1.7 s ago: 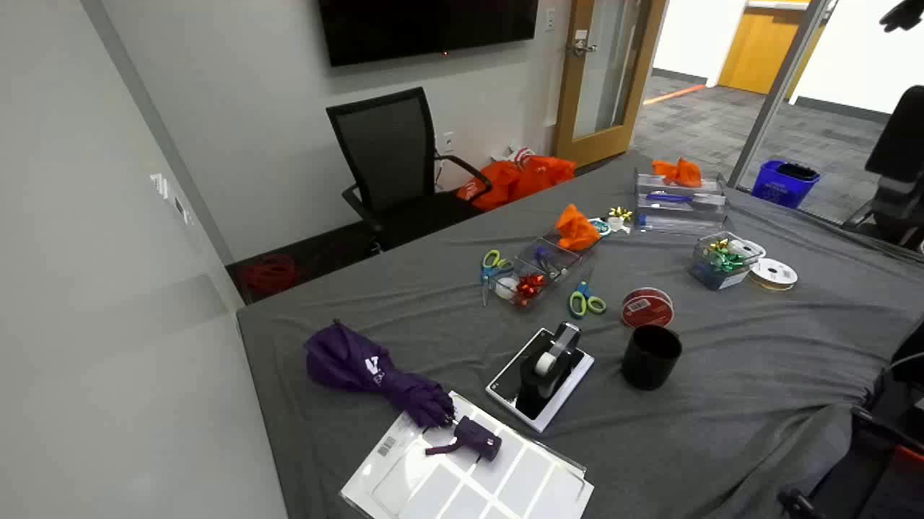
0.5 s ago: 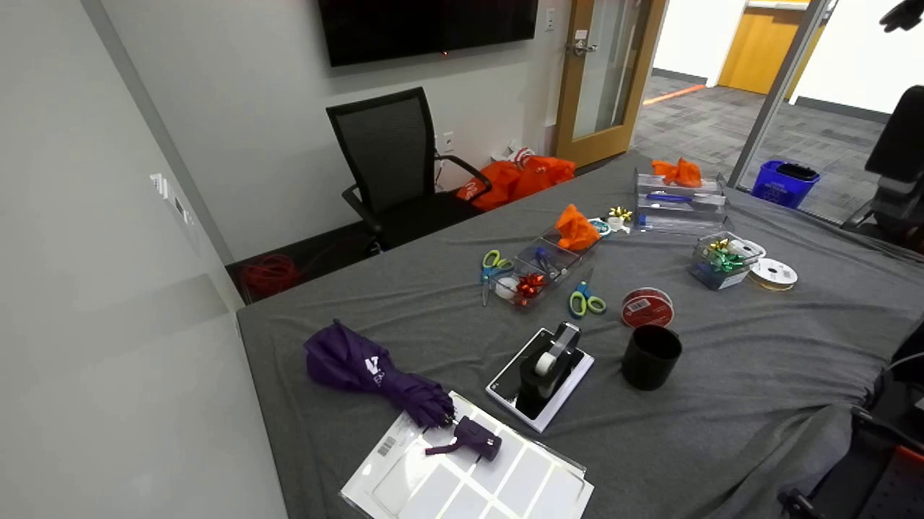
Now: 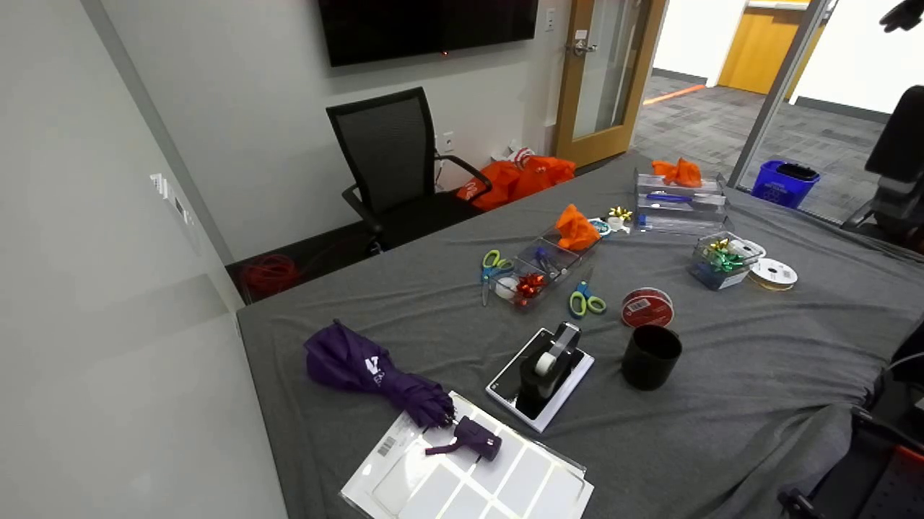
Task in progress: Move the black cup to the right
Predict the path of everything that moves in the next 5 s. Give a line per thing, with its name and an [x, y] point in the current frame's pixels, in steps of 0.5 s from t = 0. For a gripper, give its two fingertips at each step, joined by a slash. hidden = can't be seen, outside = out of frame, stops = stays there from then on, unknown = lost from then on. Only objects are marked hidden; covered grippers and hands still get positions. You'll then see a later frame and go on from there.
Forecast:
gripper: outside/[887, 203] outside/[887, 203] outside/[887, 203] outside/[887, 203] outside/[877, 202] [891, 212]/[794, 223] [802, 255]/[725, 236] [795, 263]/[721, 240] [786, 270]/[715, 245] [739, 288]/[684, 259] [719, 319]/[670, 292]

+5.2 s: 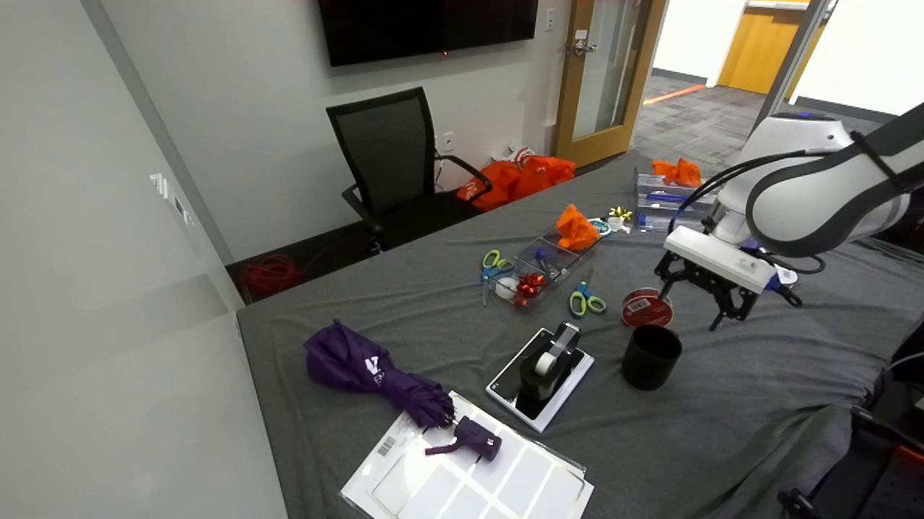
black cup: [651, 356] [651, 356] [651, 356] [650, 356] [650, 356] [648, 354] [673, 349] [720, 331] [768, 314] [804, 300] [797, 302]
gripper: [711, 324]/[664, 297] [709, 325]/[662, 298] [707, 342]/[662, 315] [689, 361]/[651, 331] [669, 362]/[647, 345] [662, 359]/[654, 353] [678, 347]/[669, 343] [711, 324]/[702, 323] [754, 306]/[746, 308] [773, 294]/[768, 298] [764, 298]/[762, 303]

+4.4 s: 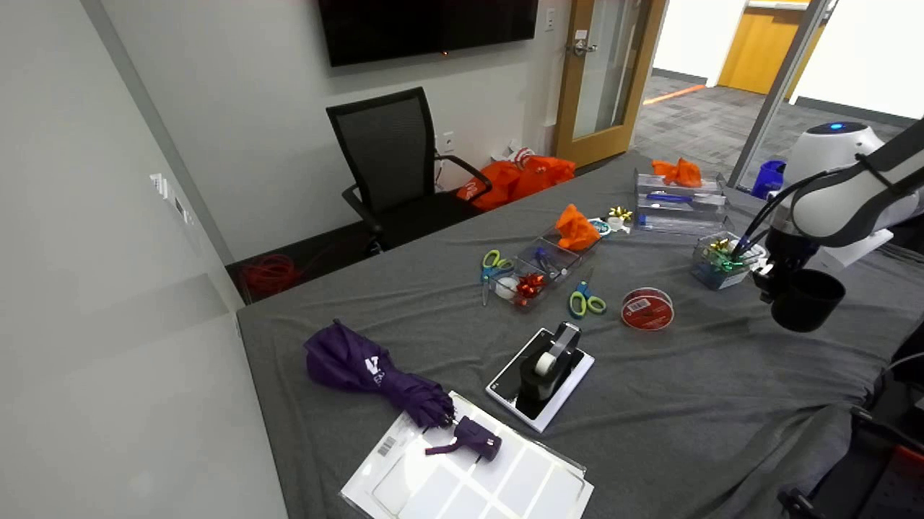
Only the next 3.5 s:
black cup: [806, 300] [798, 302] [791, 304] [785, 306] stops
gripper: [771, 295]/[766, 298] [767, 296]/[765, 301] [757, 302]/[756, 307] [747, 305]/[747, 311] [746, 307]/[746, 312] [748, 302]/[748, 315] [751, 291]/[747, 315] [748, 282]/[733, 300]

